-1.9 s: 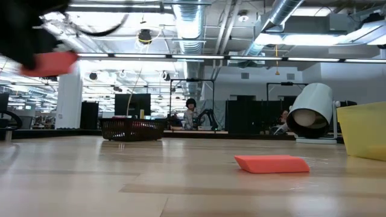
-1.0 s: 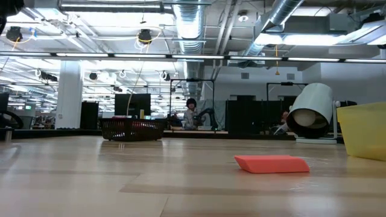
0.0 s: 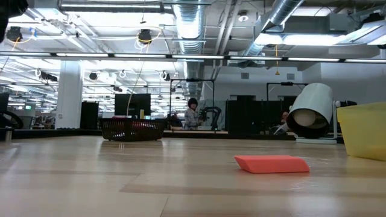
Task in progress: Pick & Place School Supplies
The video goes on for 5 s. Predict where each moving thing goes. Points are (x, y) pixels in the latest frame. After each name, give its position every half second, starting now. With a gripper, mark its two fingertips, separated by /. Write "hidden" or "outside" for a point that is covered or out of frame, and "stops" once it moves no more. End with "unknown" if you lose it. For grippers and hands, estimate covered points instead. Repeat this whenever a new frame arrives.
pink eraser: (272, 164) (272, 164) (272, 164) (271, 163) (270, 162) (268, 161) (265, 159) (261, 156) stops
robot's left gripper: outside (71, 11)/outside (112, 44)/(106, 38) (115, 62)/(115, 62) (116, 60)/(115, 59) (115, 55)/(114, 55) (115, 55)/(114, 55) (109, 61)/(109, 61) (125, 72)/(125, 71) (199, 114)/(197, 106) (226, 109)/(228, 93)
robot's right gripper: outside outside (242, 78)/(242, 78) (253, 114)/(253, 114) (258, 142)/(258, 142) (249, 155)/(249, 155) (244, 159)/(244, 159) (229, 156)/(229, 156) (189, 78)/(189, 78) (232, 13)/(232, 13) outside

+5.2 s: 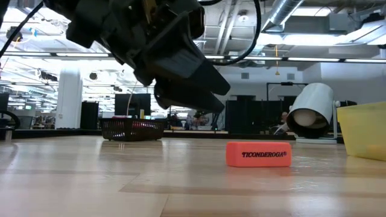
pink eraser: (259, 154) (259, 154) (259, 154) (259, 154) (252, 143) (244, 129) (218, 102) (100, 47) (10, 36) hidden hidden
robot's left gripper: (222, 110)/(226, 95) (221, 109)/(228, 93) (254, 139)/(267, 127) (240, 156)/(253, 149) (248, 172)/(263, 168) (248, 180)/(250, 180) (235, 100)/(236, 99) (109, 57)/(107, 55) outside outside outside

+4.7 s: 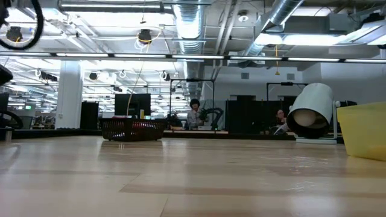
robot's left gripper: outside outside outside outside outside outside outside outside outside outside (84, 9)/(86, 9)

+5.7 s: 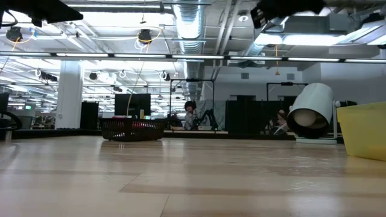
robot's left gripper: (82, 15)/(82, 15) (82, 15)/(83, 14) (86, 14)/(86, 14) (85, 18)/(85, 18) (85, 6)/(84, 5) outside outside outside outside (95, 25)/(95, 25) (96, 27)/(96, 27)
robot's right gripper: (256, 2)/(256, 2) (252, 29)/(252, 29) (262, 51)/(262, 51) (268, 53)/(268, 53) (270, 48)/(270, 48) (270, 49)/(270, 49) (270, 57)/(270, 57) (273, 85)/(273, 85) (288, 62)/(288, 62) (304, 19)/(304, 19) (305, 18)/(305, 18)

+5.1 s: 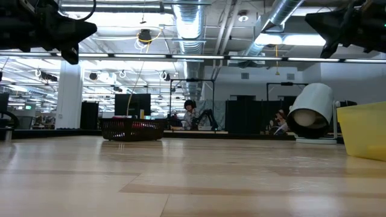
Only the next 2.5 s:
robot's left gripper: (96, 29)/(96, 28) (99, 37)/(99, 36) (100, 41)/(99, 40) stops

